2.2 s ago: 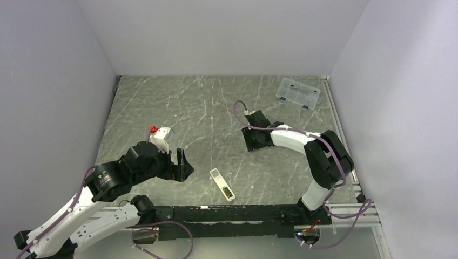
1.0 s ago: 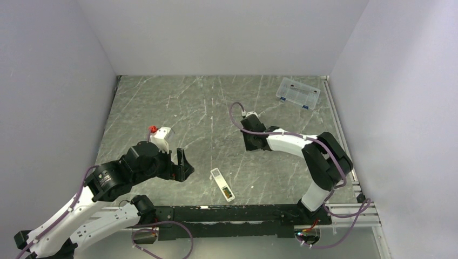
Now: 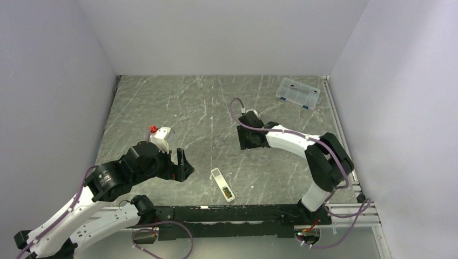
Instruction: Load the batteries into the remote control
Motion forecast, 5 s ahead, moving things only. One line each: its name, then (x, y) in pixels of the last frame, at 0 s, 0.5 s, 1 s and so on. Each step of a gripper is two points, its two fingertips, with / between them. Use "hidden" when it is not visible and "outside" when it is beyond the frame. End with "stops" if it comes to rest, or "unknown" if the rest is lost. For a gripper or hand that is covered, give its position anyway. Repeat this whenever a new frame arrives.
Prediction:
robot's right gripper: (243, 146)/(253, 145) (245, 149)/(255, 147) (247, 150)/(255, 148) (248, 150)/(255, 148) (248, 150)/(254, 148) (247, 149)/(253, 147) (248, 148)/(252, 147) (249, 159)/(253, 157) (249, 172)/(256, 171) (244, 158)/(253, 156) (244, 157)/(252, 155)

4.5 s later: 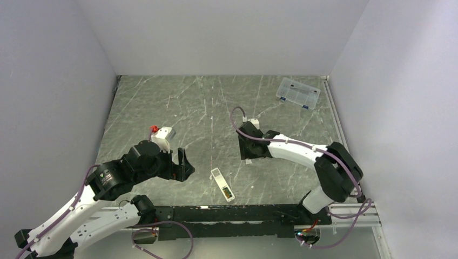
white battery cover: (248, 157) (248, 157) (249, 160) (250, 172) (249, 186) (247, 189) hidden hidden hidden hidden hidden
robot's right gripper: (244, 156)/(253, 155) (244, 157)/(252, 155) (246, 159)/(251, 158) (249, 171)/(253, 170) (249, 192)/(252, 191) (247, 192)/(255, 190) (242, 184)/(251, 181) (239, 186)/(247, 184) (241, 191)/(246, 189) (241, 203)/(246, 201) (243, 206)/(252, 203)

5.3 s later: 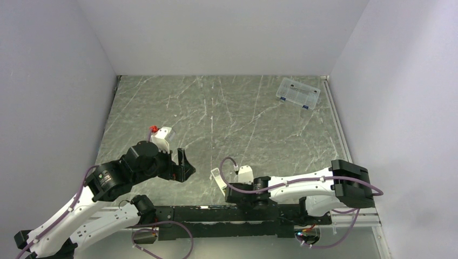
robot's left gripper: (176, 164)/(195, 169) (177, 165)/(195, 170) (177, 165)/(195, 170) (177, 165)/(195, 171) (180, 166)/(199, 171) (194, 165)/(213, 168) (212, 157)/(227, 159) (223, 161)/(232, 162) (222, 168)/(228, 168) (217, 172)/(223, 172) (210, 167)/(221, 168)
robot's right gripper: (240, 206)/(249, 203) (239, 207)/(248, 205) (242, 207)/(248, 206) (243, 206)/(248, 206) (241, 202)/(246, 201) (237, 199)/(241, 197) (239, 197)/(243, 194) (243, 199)/(247, 197) (242, 201)/(246, 199) (242, 203)/(246, 199) (239, 198)/(243, 194)

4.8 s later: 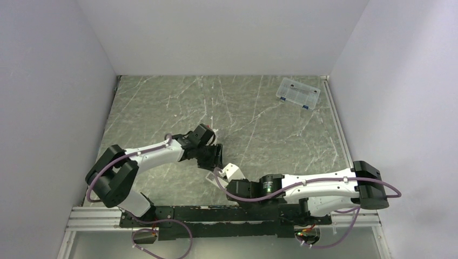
robot's left gripper: (214, 170)/(223, 170) (202, 160)/(216, 161) (180, 153)/(198, 155) (172, 155)/(191, 157) stops
robot's right gripper: (239, 201)/(243, 197) (238, 194)/(241, 190) (237, 194)/(240, 190) stops

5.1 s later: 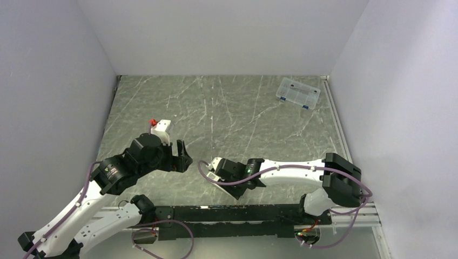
robot's right gripper: (233, 195)/(237, 189) (233, 187)/(236, 184) (234, 186)/(235, 185) (234, 186)/(234, 186) (233, 188)/(234, 188) (232, 189)/(232, 188) (235, 185)/(236, 185) (238, 187)/(238, 187) (238, 188)/(238, 188) (238, 188)/(238, 188) (234, 185)/(234, 185)

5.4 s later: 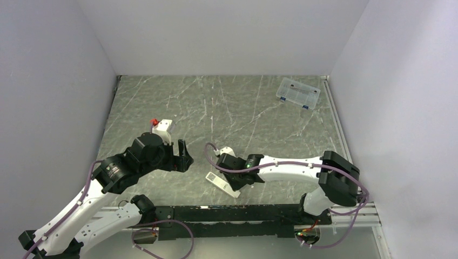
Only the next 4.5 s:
robot's right gripper: (234, 185)/(234, 185) (233, 185)/(233, 185) (231, 185)/(232, 185) (231, 183)/(231, 183) (229, 190)/(230, 190) (230, 199)/(231, 198) (230, 200)/(232, 199) (231, 199)/(233, 198) stops

